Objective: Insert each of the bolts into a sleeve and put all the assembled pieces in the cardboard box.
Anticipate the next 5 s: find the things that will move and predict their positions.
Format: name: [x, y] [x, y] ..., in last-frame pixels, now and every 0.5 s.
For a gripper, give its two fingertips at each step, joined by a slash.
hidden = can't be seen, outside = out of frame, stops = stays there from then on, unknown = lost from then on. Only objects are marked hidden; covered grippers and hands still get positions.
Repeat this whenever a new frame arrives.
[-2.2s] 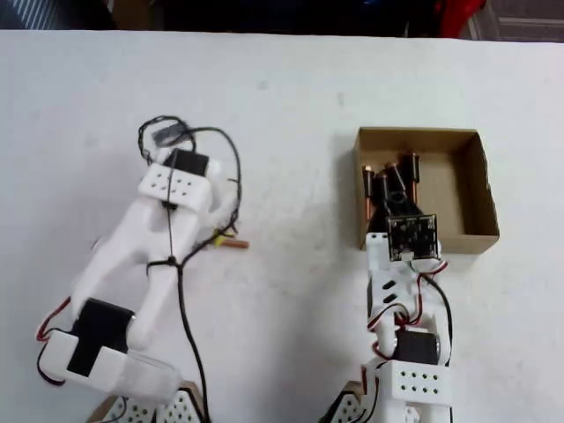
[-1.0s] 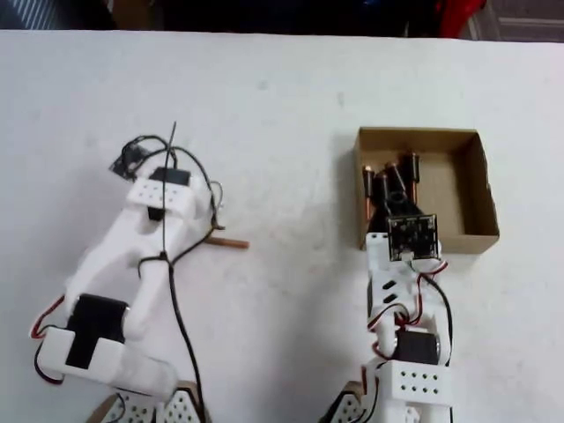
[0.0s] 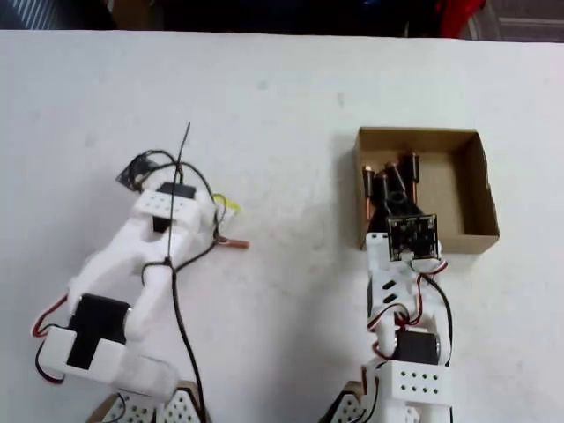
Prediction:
copper bolt: [221, 241] [221, 241] [216, 247] [211, 251] [192, 258] [184, 270] [183, 275] [182, 277] [182, 277] [182, 271] [179, 250]
black sleeve: [397, 203] [397, 203] [397, 203] [397, 203] [397, 203] [384, 204] [336, 212] [300, 217] [286, 218] [281, 206] [281, 213]
left gripper: [197, 247]/[239, 210] [197, 246]/[212, 230] [194, 244]/[203, 234] [192, 243]/[202, 235] [185, 240]/[198, 240] [182, 249]/[195, 252] [182, 254]/[195, 258] [182, 256]/[195, 259] [182, 256]/[195, 260] [182, 250]/[196, 256] [179, 230]/[192, 235]
right gripper: [384, 199]/[405, 197] [384, 199]/[405, 197] [384, 199]/[405, 197] [384, 199]/[405, 197] [384, 199]/[405, 197] [372, 201]/[392, 198] [323, 211]/[343, 204] [288, 216]/[307, 208] [273, 216]/[293, 209] [269, 204]/[289, 197] [270, 211]/[289, 204]

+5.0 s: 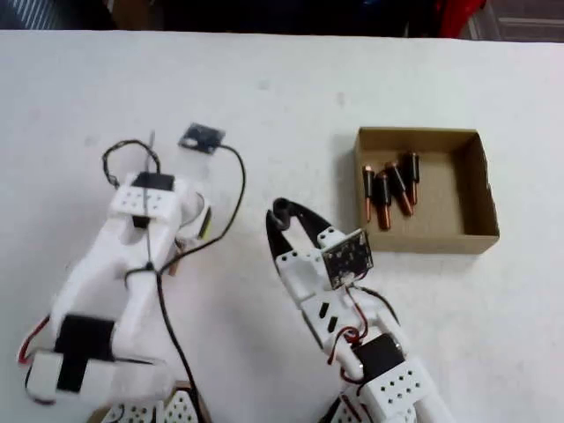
copper bolt: [179, 250] hidden [212, 147] [214, 150] [235, 167] [239, 176] [243, 184] [247, 193] [250, 204] [254, 215] [258, 220]
black sleeve: [281, 213] [281, 214] [281, 214] [260, 227] stops
left gripper: [179, 230]/[192, 235] [166, 182]/[180, 186] [207, 139]/[225, 144] [205, 141]/[225, 141] [225, 157]/[246, 158] [228, 165]/[249, 166] [232, 174]/[252, 174] [235, 183]/[255, 184] [238, 194]/[258, 195] [241, 204]/[260, 206] [236, 196]/[267, 202]
right gripper: [270, 211]/[289, 204] [270, 211]/[289, 204] [270, 211]/[289, 204] [248, 226]/[266, 216] stops

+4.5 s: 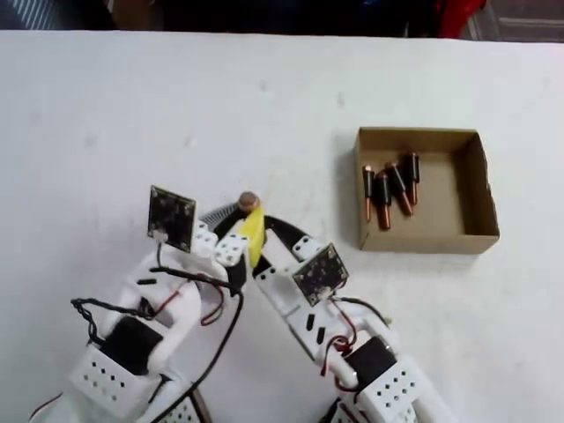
copper bolt: [254, 215] [258, 220] [262, 225] [265, 228] [266, 229] [270, 229] [275, 229] [279, 228] [282, 227] stops
black sleeve: [259, 227] [261, 227] [263, 227] [265, 227] [266, 227] [270, 227] [275, 227] [279, 226] [281, 225] stops
left gripper: [241, 204]/[260, 206] [236, 196]/[267, 202] [230, 187]/[275, 199] [199, 176]/[240, 187] [129, 163]/[141, 165] [108, 188]/[114, 188] [99, 222]/[105, 223] [95, 249]/[101, 251] [113, 249]/[119, 250] [131, 248]/[138, 248] [144, 260]/[151, 261]
right gripper: [248, 228]/[266, 219] [250, 227]/[269, 217] [252, 225]/[272, 215] [253, 224]/[273, 214] [253, 224]/[274, 214] [257, 224]/[278, 214] [261, 223]/[282, 214] [266, 223]/[286, 214] [269, 221]/[289, 213] stops

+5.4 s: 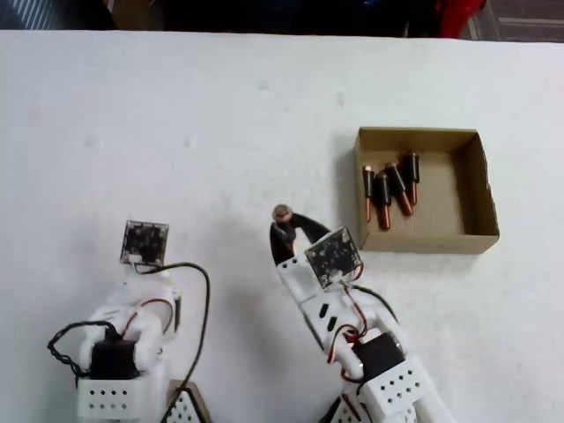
copper bolt: [286, 229] [330, 206] [373, 183] [410, 161] [435, 181] [426, 196] stops
black sleeve: [285, 228] [329, 205] [373, 182] [410, 157] [435, 171] [426, 186] stops
right gripper: [273, 224]/[293, 216] [317, 202]/[338, 195] [360, 180]/[382, 174] [400, 156]/[420, 153] [426, 168]/[445, 171] [417, 182]/[438, 186] [431, 149]/[451, 152] [444, 115]/[464, 118] [458, 81]/[478, 85] [492, 79]/[506, 83] [526, 77]/[535, 81]

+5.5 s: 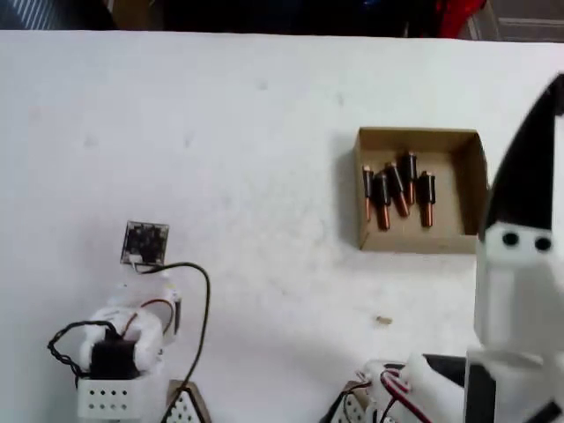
right gripper: [561, 75]/[562, 79] [545, 124]/[551, 127] [477, 147]/[493, 148] [442, 186]/[453, 186] [413, 202]/[421, 202] [380, 217]/[388, 216] [387, 229]/[397, 228] [388, 241]/[398, 240] [374, 239]/[384, 238] [364, 238]/[372, 237] [356, 244]/[364, 241]

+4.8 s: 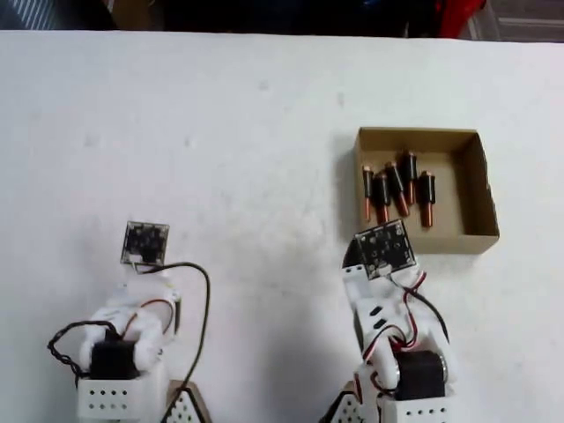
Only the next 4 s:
right gripper: [358, 238]/[366, 236] [355, 254]/[363, 251] [363, 266]/[371, 264] [375, 274]/[383, 273] [379, 281]/[387, 281] stops

